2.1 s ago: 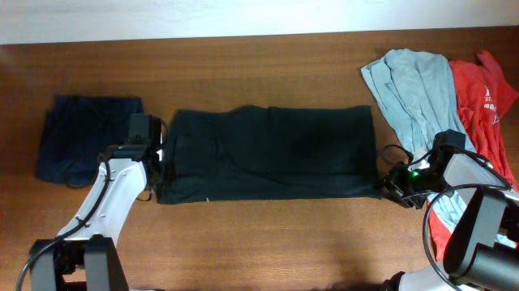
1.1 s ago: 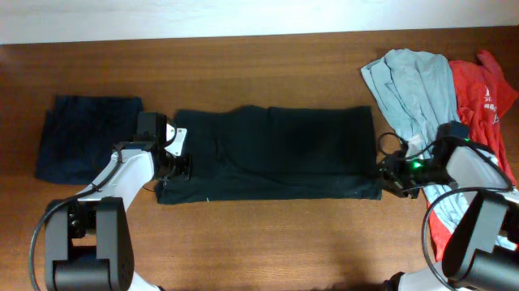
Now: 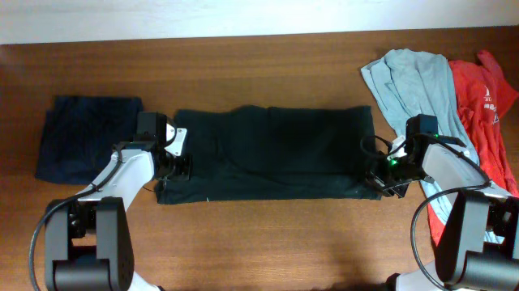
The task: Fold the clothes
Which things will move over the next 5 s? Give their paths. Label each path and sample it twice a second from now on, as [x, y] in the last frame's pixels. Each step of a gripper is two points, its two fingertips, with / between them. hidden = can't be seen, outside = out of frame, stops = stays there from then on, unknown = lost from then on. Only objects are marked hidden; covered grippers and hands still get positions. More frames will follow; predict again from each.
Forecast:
robot's left gripper: [180, 171]/[190, 171] [180, 170]/[190, 171] [179, 171]/[190, 171] [190, 159]/[199, 161] [212, 141]/[230, 150] [217, 142]/[218, 142] [204, 142]/[204, 142] stops
robot's right gripper: [359, 180]/[366, 186] [352, 159]/[352, 160] [365, 166]/[366, 166] [361, 158]/[361, 158] [357, 151]/[357, 152] [357, 151]/[357, 152] [358, 147]/[368, 158] [354, 160]/[355, 161] [351, 142]/[351, 142] [363, 163]/[370, 167] [372, 185]/[374, 185]

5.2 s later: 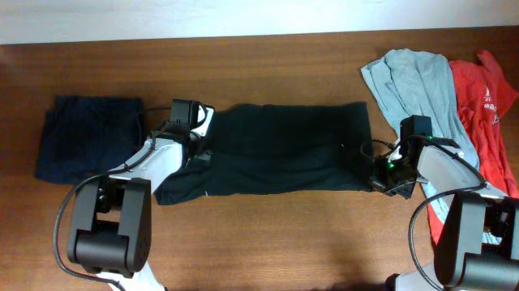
robot's left gripper: [200, 141]/[204, 142] [196, 140]/[203, 142] [183, 146]/[205, 152] [193, 161]/[194, 161] [190, 162]/[196, 163] [190, 173]/[197, 174] [185, 171]/[202, 174] [185, 168]/[201, 170] [167, 166]/[186, 166] [177, 164]/[186, 164] [179, 164]/[179, 164]
robot's right gripper: [373, 187]/[374, 188] [385, 193]/[392, 197] [360, 164]/[366, 167] [347, 150]/[347, 150] [343, 150]/[344, 150] [362, 150]/[362, 150] [367, 137]/[369, 138] [362, 176]/[373, 180] [368, 176]/[380, 181] stops

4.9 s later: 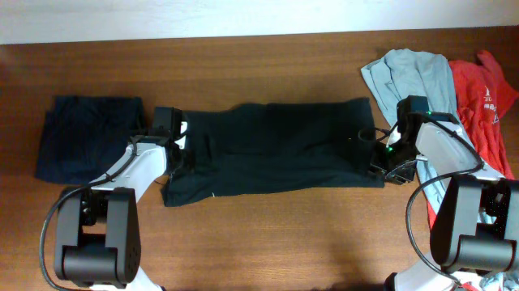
robot's left gripper: [179, 164]/[179, 164] [179, 164]/[179, 164] [169, 165]/[169, 165] [151, 153]/[172, 151] [161, 127]/[191, 127] [165, 107]/[193, 108] [191, 114]/[208, 116] [200, 119]/[200, 119] [194, 119]/[194, 119] stops
robot's right gripper: [367, 173]/[381, 179] [371, 181]/[372, 182] [379, 187]/[380, 188] [368, 186]/[386, 195] [375, 134]/[397, 143] [362, 146]/[376, 153] [359, 144]/[374, 151] [360, 136]/[375, 144] [371, 95]/[389, 100] [357, 101]/[373, 105] [357, 104]/[361, 105]

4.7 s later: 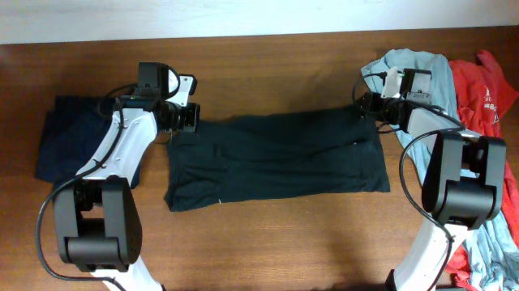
dark green T-shirt: [277, 158] [277, 158] [276, 160] [268, 166] stops
robot's left gripper: [194, 119]/[194, 119] [194, 119]/[194, 119] [180, 132]/[184, 132] [173, 120]/[190, 123] [203, 117]/[217, 123] [218, 124]/[218, 124] [208, 149]/[216, 151] [205, 135]/[213, 137] [218, 128]/[231, 133] [225, 119]/[225, 119] [224, 124]/[235, 129]
robot's right gripper: [356, 102]/[370, 105] [358, 111]/[358, 111] [372, 122]/[373, 122] [379, 144]/[380, 144] stops

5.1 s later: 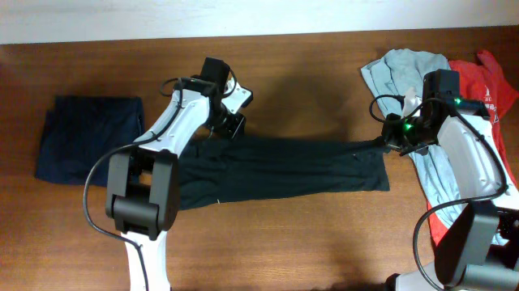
dark green T-shirt: [271, 169] [272, 167] [268, 167] [268, 168] [271, 170] [273, 173] [276, 175] [275, 175] [275, 175] [272, 167] [268, 156]
robot's left gripper: [228, 126]/[240, 132] [233, 127]/[233, 127] [221, 137]/[223, 138] [221, 106]/[235, 112] [226, 139]/[226, 139] [217, 151]/[217, 151] [217, 173]/[222, 175] [191, 159]/[204, 163] [198, 163]/[209, 165] [201, 146]/[201, 146] [179, 78]/[179, 78]
robot's right gripper: [381, 142]/[382, 142] [381, 142]/[382, 142] [381, 141]/[382, 142] [382, 141]/[382, 141] [381, 141]/[382, 141] [382, 141]/[382, 141] [381, 141]/[382, 141] [381, 141]/[382, 141] [381, 141]/[382, 141] [381, 141]/[382, 141] [384, 123]/[385, 123]

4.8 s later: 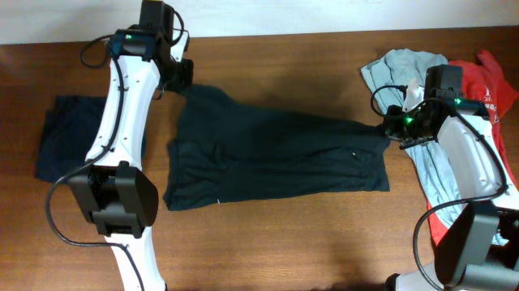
dark green T-shirt: [268, 154] [269, 159] [269, 163] [269, 167] [268, 170] stops
robot's left gripper: [178, 83]/[178, 83] [177, 107]/[177, 107] [175, 127]/[175, 127] [173, 133]/[173, 133] [172, 132]/[179, 134] [184, 131]/[194, 133] [188, 139]/[204, 144] [188, 134]/[208, 140] [201, 138]/[205, 140] [202, 157]/[202, 157] [210, 173]/[211, 173]
robot's right gripper: [383, 129]/[384, 129] [382, 135]/[383, 136] [382, 154]/[387, 156] [383, 161]/[390, 164] [379, 151]/[391, 155] stops

